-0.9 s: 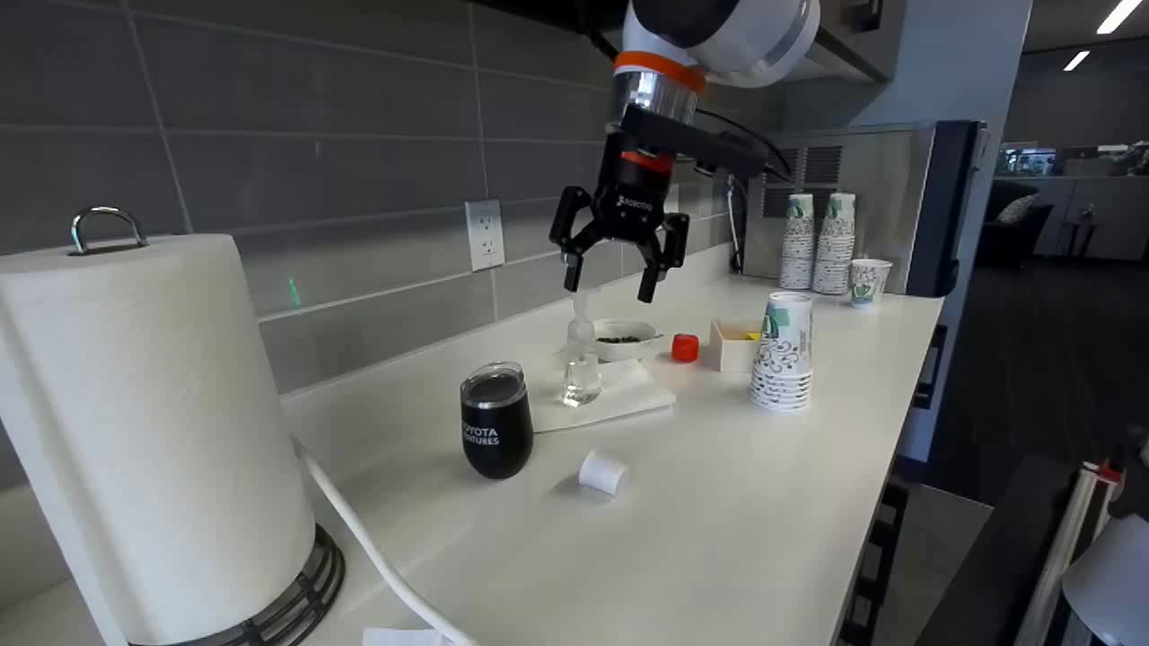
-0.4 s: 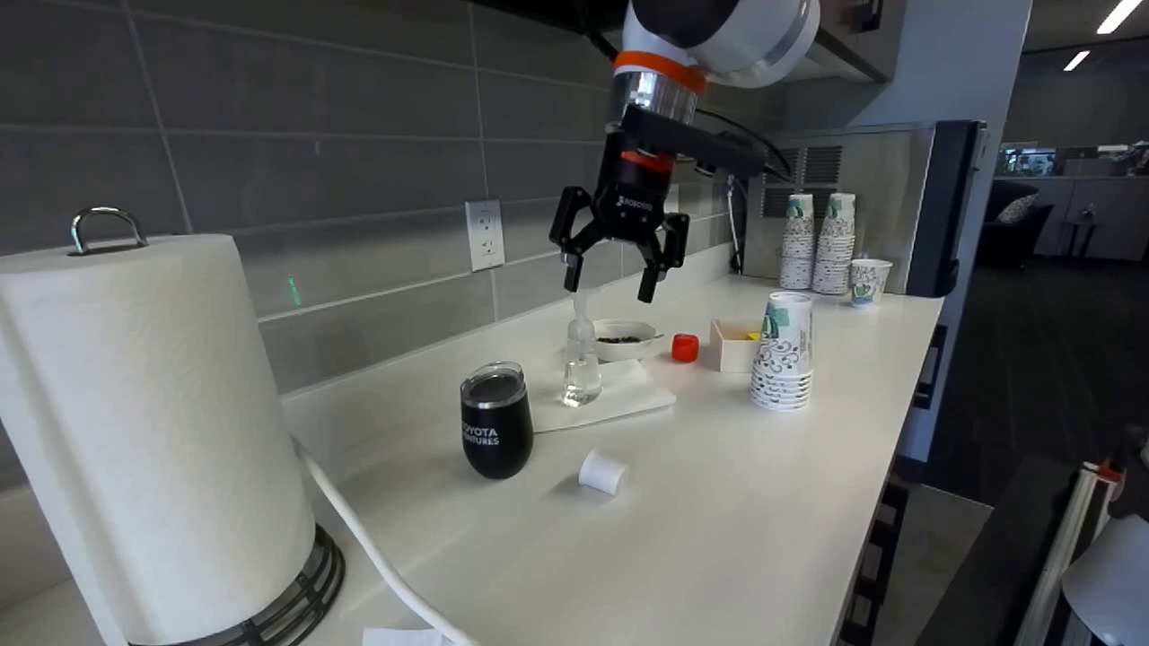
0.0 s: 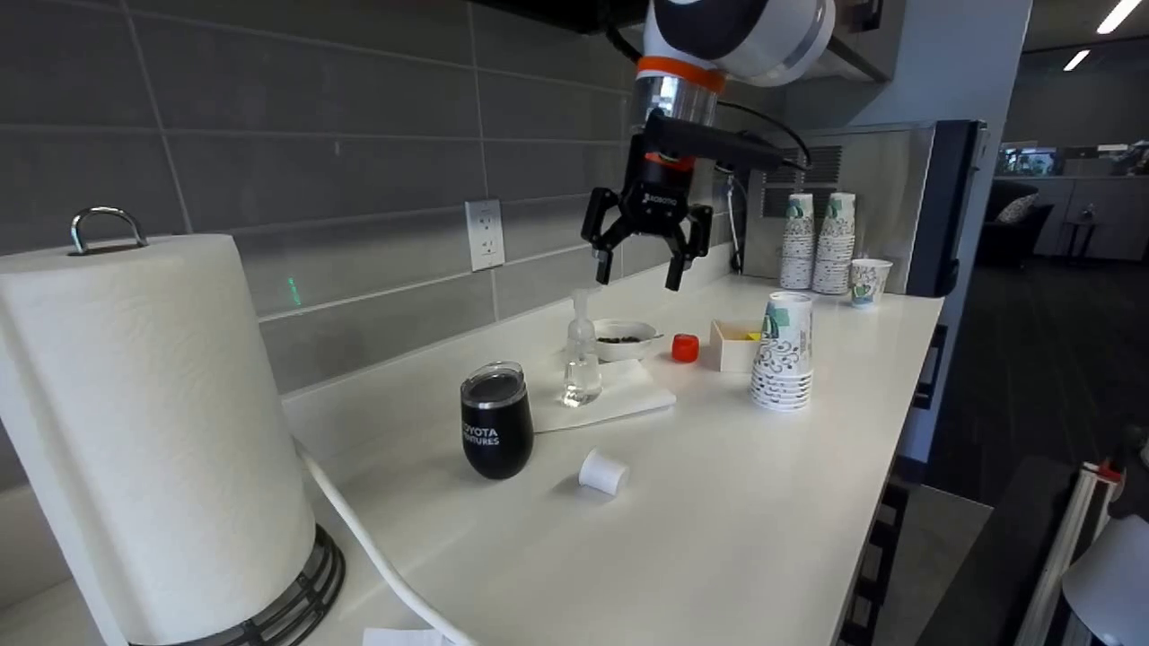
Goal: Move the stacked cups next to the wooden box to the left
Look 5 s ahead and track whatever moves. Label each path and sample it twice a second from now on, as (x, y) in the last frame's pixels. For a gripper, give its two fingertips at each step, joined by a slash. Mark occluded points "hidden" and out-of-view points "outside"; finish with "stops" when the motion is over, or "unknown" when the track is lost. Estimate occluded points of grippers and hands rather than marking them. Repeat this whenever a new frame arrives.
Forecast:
gripper: (668, 290)/(605, 285) (746, 238)/(681, 237) (817, 227)/(746, 229) (867, 242)/(795, 241) (862, 253)/(796, 245) (842, 290)/(779, 281) (825, 303)/(764, 292) (822, 309)/(762, 298) (815, 313)/(756, 301) (812, 322)/(754, 310) (812, 332)/(754, 320)

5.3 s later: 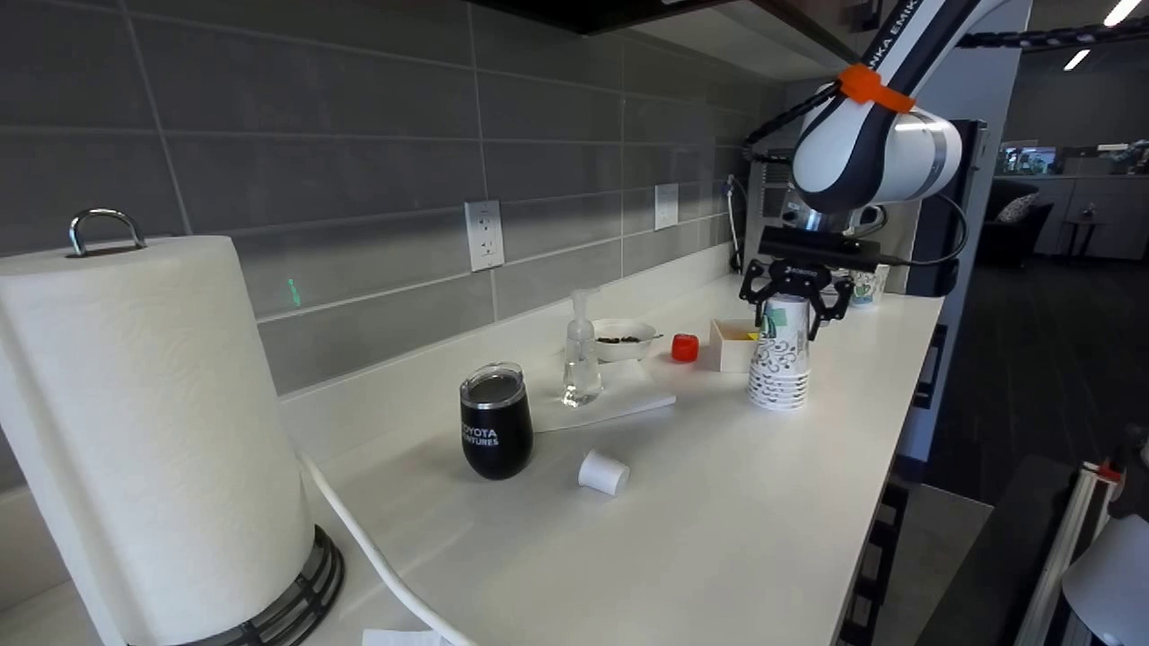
stack of patterned paper cups: (781, 352) (773, 352) (754, 350) (721, 361) (694, 395) (681, 440) (658, 478) (613, 488) (594, 487) stops
gripper: (807, 337)/(758, 327) (803, 336)/(756, 326) (780, 330)/(733, 320) (746, 336)/(694, 328) (722, 366)/(663, 362) (708, 401)/(644, 404) (685, 431)/(620, 441) (636, 442)/(575, 458) (622, 429)/(550, 456) (609, 400)/(533, 420) (636, 330)/(563, 344)

